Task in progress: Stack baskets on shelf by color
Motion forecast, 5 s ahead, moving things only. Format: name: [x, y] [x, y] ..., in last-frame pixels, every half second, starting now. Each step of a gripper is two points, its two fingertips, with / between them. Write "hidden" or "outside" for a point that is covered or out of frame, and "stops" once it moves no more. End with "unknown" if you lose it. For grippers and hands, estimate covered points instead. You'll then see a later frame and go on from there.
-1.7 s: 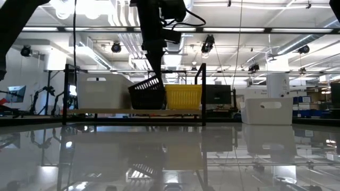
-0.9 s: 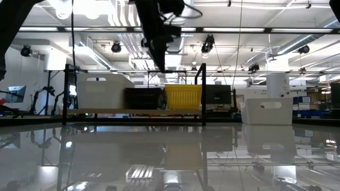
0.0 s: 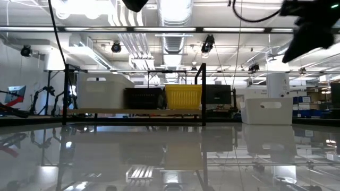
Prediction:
white plastic basket: [267, 111] [267, 111] [276, 111] [296, 107] [207, 98] [94, 96] [72, 103] stops
robot's left gripper: outside outside outside outside outside outside outside outside outside [90, 49]/[80, 28] [76, 99]/[69, 100]
robot's right gripper: [287, 57]/[287, 56] [259, 81]/[261, 81] [264, 105]/[264, 103] [307, 104]/[307, 104] [252, 111]/[252, 111] [55, 101]/[58, 100] [67, 57]/[74, 62] [236, 1]/[227, 9] outside [328, 1]/[315, 7] [328, 2]/[315, 7]

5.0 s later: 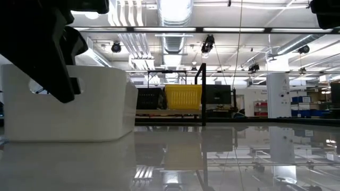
white plastic basket: [69, 103] [58, 84] [68, 38] [107, 25] [110, 46] [106, 66] [105, 72] [105, 73] [106, 74] [107, 78] [106, 79]
robot's left gripper: [76, 99]/[69, 100] [68, 70]/[68, 70] [82, 5]/[82, 5] [114, 7]/[114, 7] [107, 39]/[107, 39] [105, 58]/[105, 58] [104, 62]/[104, 62] [104, 64]/[103, 64] [103, 65]/[103, 65] [106, 68]/[106, 68] [109, 70]/[106, 72]
robot's right gripper: [328, 2]/[315, 7] [328, 2]/[316, 7] [328, 7]/[315, 12] [328, 8]/[315, 13] [328, 8]/[316, 13] [317, 12]/[308, 16] [313, 13]/[304, 17] stops

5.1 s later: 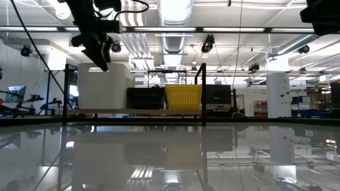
robot's left gripper: [108, 68]/[105, 70] [108, 52]/[104, 55] [105, 45]/[102, 46] [89, 78]/[87, 83] [91, 83]/[90, 89] [99, 78]/[99, 80] [125, 54]/[127, 49] [138, 51]/[141, 46] [137, 61]/[140, 55] [108, 41]/[108, 34] [86, 47]/[86, 47]
robot's right gripper: [313, 13]/[304, 17] [312, 14]/[304, 17] [313, 13]/[304, 17] [305, 16]/[297, 20] [302, 18]/[295, 21] [311, 8]/[303, 12] [316, 39]/[316, 39] [296, 28]/[296, 28] [271, 35]/[271, 35] [261, 61]/[261, 61] [261, 66]/[261, 66]

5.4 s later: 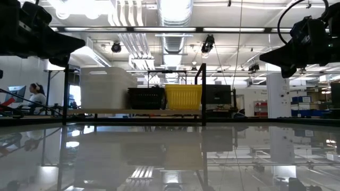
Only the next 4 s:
robot's right gripper: [260, 65]/[260, 65] [262, 65]/[262, 65] [268, 49]/[268, 49] [270, 57]/[270, 57] [270, 65]/[270, 65] stops

